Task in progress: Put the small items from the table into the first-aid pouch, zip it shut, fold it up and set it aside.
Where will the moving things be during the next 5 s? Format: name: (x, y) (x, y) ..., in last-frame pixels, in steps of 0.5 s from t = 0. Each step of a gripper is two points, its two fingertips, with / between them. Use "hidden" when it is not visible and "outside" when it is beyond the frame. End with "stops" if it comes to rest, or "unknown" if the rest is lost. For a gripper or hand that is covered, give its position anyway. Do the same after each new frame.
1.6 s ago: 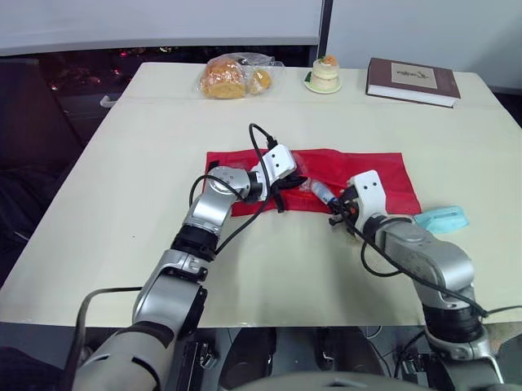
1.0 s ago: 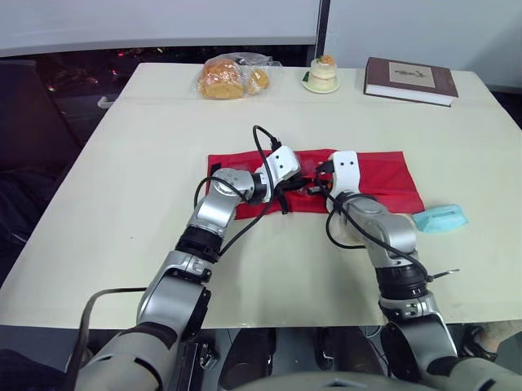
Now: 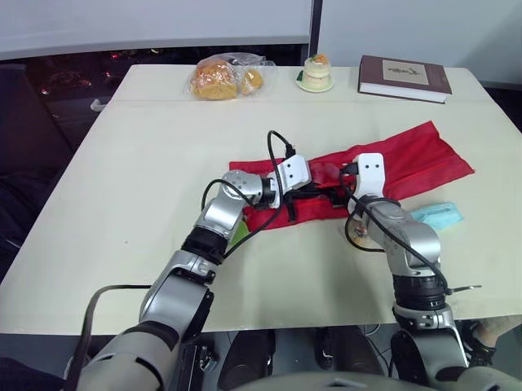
red first-aid pouch: (352, 180) (334, 181) (322, 181) (321, 180) (322, 181) (322, 184) (318, 177) (317, 175) stops
wrapped tan bandage roll: (356, 232) hidden hidden (360, 233) (360, 233) (361, 232) (363, 231) (363, 231) (363, 231) (365, 230) (366, 225)
green ring zipper charm: (230, 234) (224, 228) (221, 225) (220, 224) (219, 224) (221, 222) hidden hidden hidden hidden hidden
left gripper: (324, 189)/(324, 191) (318, 182)/(318, 184) (314, 177)/(314, 180) (314, 177)/(314, 180) (314, 179)/(314, 182) (313, 181)/(313, 184) (312, 173)/(312, 176) stops
right gripper: (328, 186)/(334, 182) (312, 186)/(318, 182) (307, 193)/(312, 189) (312, 187)/(315, 185) (317, 189)/(320, 187) (410, 227)/(425, 207) (492, 255)/(508, 228) (457, 257)/(478, 232) (395, 253)/(422, 232) (364, 246)/(387, 235) (363, 239)/(374, 235)

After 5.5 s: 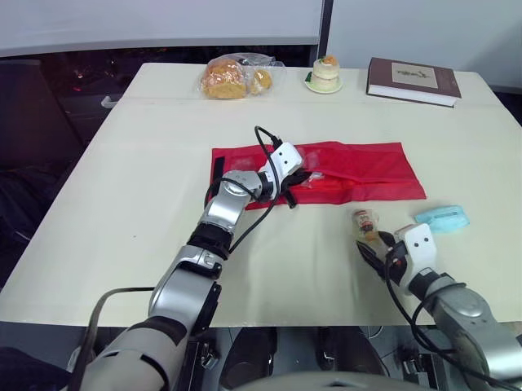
red first-aid pouch: (316, 173) (316, 173) (316, 173) (318, 176) (320, 178) (323, 181) (324, 182) (324, 182) (321, 182) (305, 181) (277, 187)
small white and blue tube: (312, 165) (312, 165) (312, 165) (314, 168) (315, 168) (317, 169) (317, 169) (318, 169) (314, 169) (296, 169) (273, 173)
wrapped tan bandage roll: (365, 226) (367, 226) (363, 219) (347, 200) (341, 190) (336, 181) (333, 175) (332, 172) (328, 169) (311, 169) (288, 174)
left gripper: (312, 171)/(312, 173) (312, 171)/(312, 173) (312, 171)/(312, 173) (316, 177)/(316, 179) (318, 180)/(318, 183) (320, 184)/(320, 186) (321, 185)/(321, 187) (321, 184)/(321, 187) (317, 184)/(317, 187) (293, 184)/(293, 187) (264, 189)/(264, 191)
right gripper: (356, 240)/(378, 231) (356, 234)/(376, 226) (360, 226)/(370, 221) (343, 206)/(351, 203) (337, 198)/(345, 195) (331, 190)/(339, 187) (330, 187)/(337, 184) (332, 188)/(339, 185) (346, 196)/(355, 191) (405, 232)/(431, 214) (424, 243)/(457, 219)

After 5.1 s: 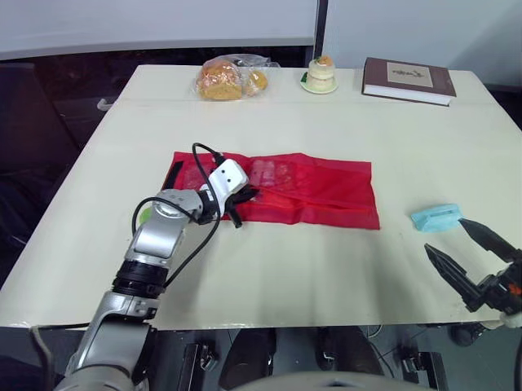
green ring zipper charm: (159, 215) (158, 214) (157, 214) (157, 215) (157, 215) (158, 216) (162, 218) (164, 218) (167, 222) stops
left gripper: (259, 190)/(259, 192) (280, 181)/(283, 203) (309, 182)/(312, 215) (332, 178)/(334, 210) (331, 182)/(334, 210) (333, 197)/(334, 201) (339, 196)/(339, 199) (342, 194)/(342, 197) (344, 188)/(344, 190) stops
right gripper: (425, 244)/(458, 219) (421, 247)/(454, 218) (416, 246)/(448, 213) (411, 246)/(445, 210) (414, 247)/(448, 212) (430, 251)/(467, 217) (486, 261)/(520, 226) (481, 242)/(508, 211) (450, 239)/(466, 209) (442, 238)/(451, 208) (443, 234)/(450, 206)

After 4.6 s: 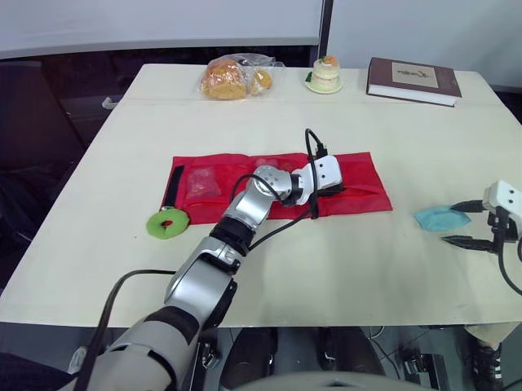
red first-aid pouch: (276, 187) (276, 187) (279, 187) (282, 188) (285, 191) (288, 194) (287, 194) (288, 194) (291, 194) (291, 194) (303, 197)
small white and blue tube: (272, 173) (272, 173) (275, 174) (279, 175) (282, 178) (285, 180) (285, 180) (286, 180) (287, 180) (286, 181) (297, 185)
wrapped tan bandage roll: (286, 173) (286, 173) (290, 174) (294, 176) (297, 178) (299, 181) (299, 181) (301, 181) (303, 181) (303, 182) (315, 186)
folded blue face mask: (443, 218) (443, 218) (414, 214) (379, 208) (368, 201) (365, 195) (365, 196) (363, 191) (361, 182) (360, 182) (372, 186)
green ring zipper charm: (167, 223) (167, 223) (170, 222) (173, 221) (176, 224) (179, 228) (179, 228) (180, 228) (183, 228) (183, 228) (191, 230)
left gripper: (345, 187)/(345, 190) (345, 187)/(345, 190) (348, 189)/(348, 191) (352, 191)/(352, 193) (356, 194)/(356, 197) (360, 197)/(360, 200) (359, 197)/(359, 200) (361, 197)/(361, 199) (365, 196)/(365, 199) (330, 187)/(329, 212) (302, 182)/(304, 219)
right gripper: (441, 238)/(449, 208) (443, 232)/(450, 205) (418, 225)/(423, 206) (385, 216)/(389, 209) (367, 204)/(371, 200) (356, 197)/(361, 192) (372, 210)/(377, 205) (379, 214)/(382, 211) (377, 214)/(379, 212) (380, 216)/(398, 211) (392, 222)/(420, 212)

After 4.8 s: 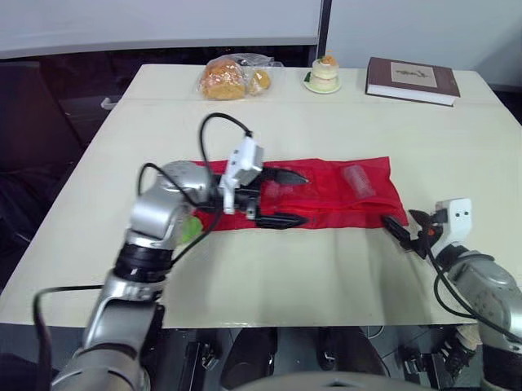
red first-aid pouch: (291, 194) (322, 203) (353, 211) (383, 220) (385, 221) (390, 224) (393, 226) (395, 221) (396, 217) stops
small white and blue tube: (285, 182) (315, 189) (345, 197) (375, 204) (377, 205) (384, 208) (390, 209) (389, 206) (389, 200) stops
wrapped tan bandage roll: (303, 182) (333, 191) (364, 199) (394, 207) (396, 208) (403, 209) (409, 211) (408, 208) (407, 204) stops
folded blue face mask: (359, 182) (391, 192) (424, 202) (456, 213) (458, 213) (465, 214) stops
green ring zipper charm: (183, 228) (204, 233) (226, 237) (248, 242) (250, 241) (261, 248) (270, 263) (271, 252) (272, 241) (274, 239) (283, 230)
left gripper: (309, 181)/(308, 220) (292, 183)/(297, 217) (274, 186)/(285, 214) (257, 188)/(273, 211) (255, 205)/(273, 213) (287, 217)/(292, 219) (283, 218)/(284, 221) (284, 207)/(285, 209) (282, 194)/(282, 196) stops
right gripper: (382, 217)/(409, 210) (407, 229)/(436, 216) (433, 242)/(464, 222) (458, 254)/(491, 227) (395, 252)/(420, 215) (393, 253)/(418, 215) (384, 258)/(405, 213) (349, 257)/(366, 209) (264, 257)/(273, 214) (267, 266)/(270, 232) (282, 241)/(285, 233)

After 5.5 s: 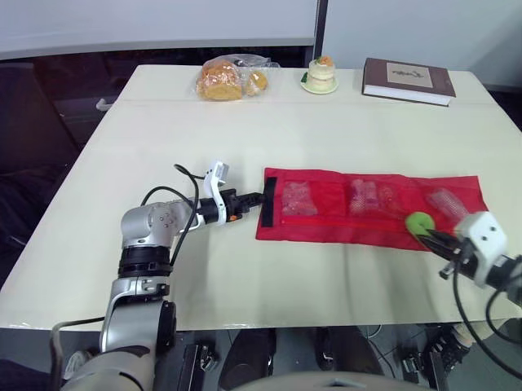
red first-aid pouch: (373, 209) (361, 211) (351, 210) (342, 209) (339, 208) (333, 207) (333, 207) (353, 208) (318, 209) stops
small white and blue tube: (370, 197) (356, 200) (346, 198) (338, 196) (335, 195) (329, 195) (327, 195) (347, 198) hidden hidden hidden
wrapped tan bandage roll: (389, 200) (374, 203) (364, 201) (355, 199) (352, 198) (347, 197) (345, 197) (365, 200) hidden hidden hidden
folded blue face mask: (449, 206) (438, 207) (427, 204) (417, 201) (414, 200) (407, 197) (406, 200) (417, 189) hidden hidden hidden
green ring zipper charm: (420, 226) (515, 226) (501, 231) (490, 234) (487, 233) (477, 228) (467, 225) (484, 178) (353, 202) (299, 222) (299, 222)
left gripper: (266, 197)/(266, 200) (248, 202)/(248, 204) (230, 183)/(242, 190) (228, 170)/(246, 186) (279, 177)/(283, 220) (290, 185)/(290, 231) (290, 181)/(292, 225) (285, 171)/(291, 217) (274, 160)/(280, 205) (255, 179)/(267, 210) (233, 210)/(250, 218)
right gripper: (417, 235)/(426, 231) (511, 237)/(519, 231) (475, 238)/(496, 237) (446, 239)/(477, 243) (442, 239)/(467, 245) (432, 226)/(435, 222) (442, 232)/(445, 229) (458, 196)/(461, 193) (342, 226)/(344, 222) (361, 231)/(374, 194) (374, 213)/(386, 167)

